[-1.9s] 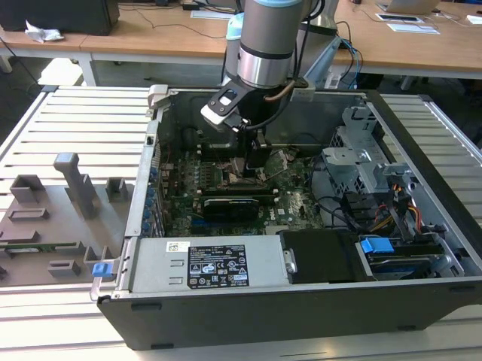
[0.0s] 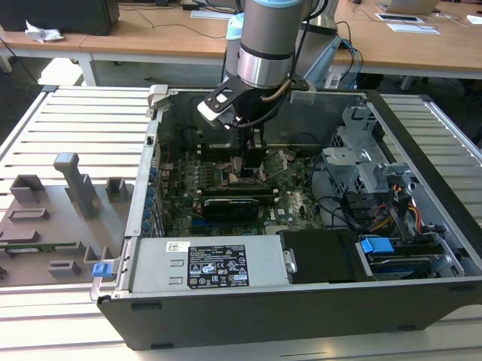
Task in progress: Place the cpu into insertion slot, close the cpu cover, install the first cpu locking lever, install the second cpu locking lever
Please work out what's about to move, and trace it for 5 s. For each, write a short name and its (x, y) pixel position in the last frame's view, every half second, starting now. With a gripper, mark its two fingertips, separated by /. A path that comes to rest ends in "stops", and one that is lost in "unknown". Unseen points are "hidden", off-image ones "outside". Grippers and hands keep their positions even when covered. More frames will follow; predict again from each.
gripper: (246, 176)/(243, 161) (245, 176)/(243, 161) (246, 176)/(244, 161) (254, 177)/(252, 161) (254, 176)/(252, 161) (253, 171)/(251, 157) (254, 169)/(251, 155) (254, 169)/(250, 154) (249, 169)/(245, 155) (247, 166)/(244, 151) (246, 164)/(242, 150)

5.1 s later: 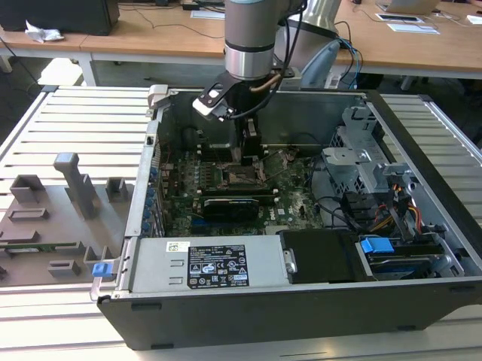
square silver CPU: (242, 156) (242, 160) (242, 164) (242, 167) (242, 171) stops
gripper: (246, 165)/(242, 151) (245, 169)/(242, 155) (245, 174)/(241, 160) (244, 178)/(242, 164) (243, 182)/(240, 167) stops

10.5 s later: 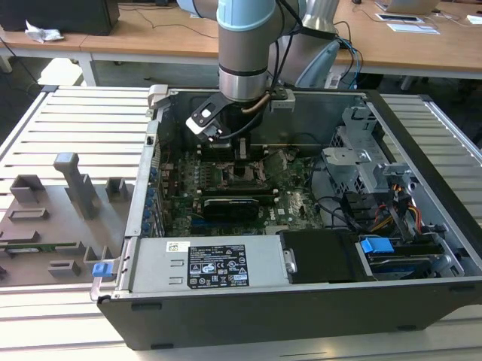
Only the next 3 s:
gripper: (239, 174)/(239, 174) (239, 175)/(239, 175) (239, 176)/(239, 176) (242, 176)/(242, 176) (247, 175)/(247, 174) (248, 167)/(248, 167) (249, 161)/(249, 161)

